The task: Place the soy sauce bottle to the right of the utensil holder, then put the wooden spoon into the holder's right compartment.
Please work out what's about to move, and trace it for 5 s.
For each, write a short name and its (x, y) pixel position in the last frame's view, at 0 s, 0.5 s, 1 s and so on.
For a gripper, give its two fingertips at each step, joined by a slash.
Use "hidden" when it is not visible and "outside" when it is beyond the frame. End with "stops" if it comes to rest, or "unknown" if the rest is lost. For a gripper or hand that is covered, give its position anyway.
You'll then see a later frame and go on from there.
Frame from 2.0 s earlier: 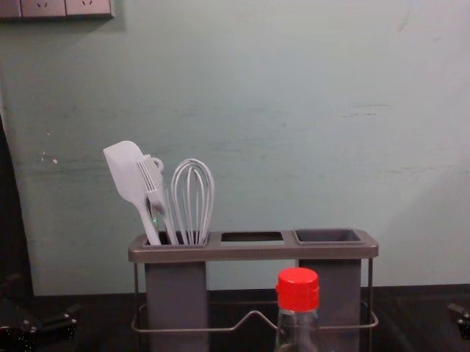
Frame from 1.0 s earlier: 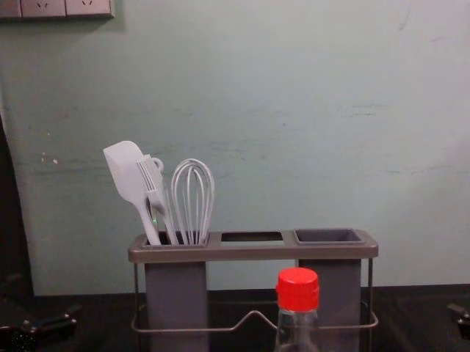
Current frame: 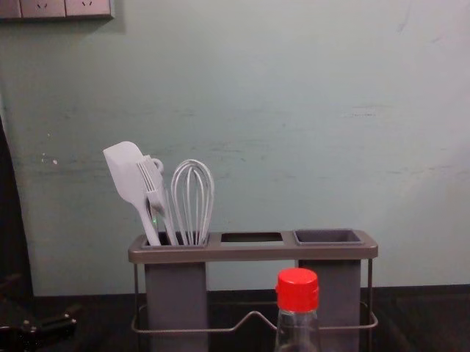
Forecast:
robot's right gripper: outside (421, 334)/(443, 271) outside/(359, 301) (295, 345)/(318, 291) (271, 326)/(298, 277) (263, 317)/(292, 269) (264, 316)/(292, 268) (264, 316)/(293, 268) (266, 308)/(288, 274) (273, 300)/(284, 281) (273, 300)/(284, 281)

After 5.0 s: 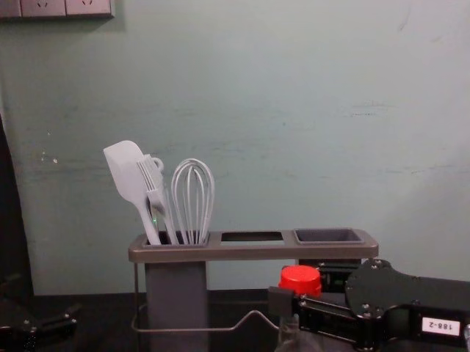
glass soy sauce bottle with red cap: (299, 329) (298, 321) (318, 312) (374, 312) (430, 312) (462, 306) (446, 288) (431, 275) (418, 292) (412, 295) (412, 296)
robot's right gripper: (273, 300)/(284, 281) (271, 292)/(282, 273) (292, 264)/(303, 245) (375, 241)/(385, 224) (454, 232)/(464, 218) outside (428, 201)/(441, 194) (410, 209)/(423, 202) (395, 232)/(408, 223) (390, 236)/(402, 228) (390, 240)/(401, 232)

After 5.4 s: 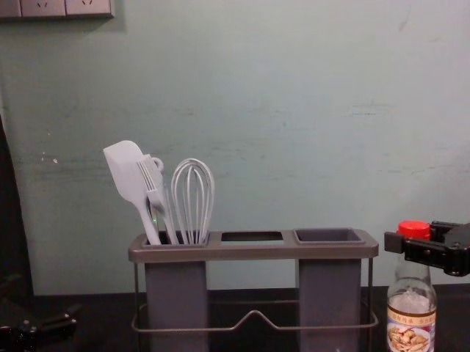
robot's right gripper: (389, 241)/(403, 231) (382, 246)/(409, 226) (384, 247)/(414, 223) (390, 218)/(424, 188) (398, 187)/(431, 159) (404, 188)/(436, 165) (360, 260)/(397, 231) outside/(383, 321) outside/(386, 350) outside outside

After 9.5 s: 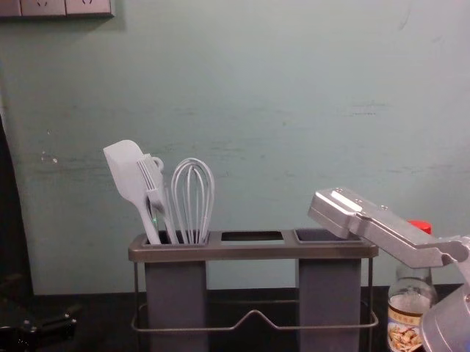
wooden spoon: hidden hidden hidden hidden (316, 345) (332, 317) (352, 226) (341, 147) (331, 129) (311, 132) (292, 136)
robot's right gripper: outside outside outside outside outside/(334, 348) (264, 296)/(304, 263) (260, 172)/(297, 137) (268, 91)/(310, 59) (271, 76)/(313, 45) (251, 81)/(289, 50) (237, 92)/(272, 64)

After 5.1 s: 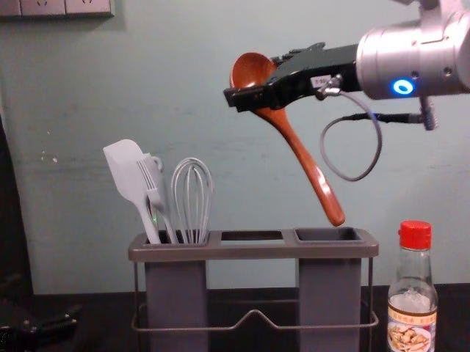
wooden spoon: (288, 136) (289, 157) (305, 163) (320, 156) (324, 153) (324, 164) (313, 176) (300, 186) (299, 192) (295, 193) (303, 198)
gray utensil holder with white utensils: (253, 293) (253, 293) (260, 293) (266, 292) (264, 293) (264, 293) (264, 293) (263, 293) (262, 293) (257, 294) (257, 294)
robot's right gripper: (231, 97)/(267, 68) (228, 116)/(263, 87) (248, 128)/(283, 98) (272, 118)/(307, 87) (282, 109)/(320, 80) (294, 117)/(334, 91) (277, 129)/(318, 105) (263, 140)/(304, 116) (264, 149)/(305, 125) (250, 147)/(290, 123) (267, 155)/(307, 130)

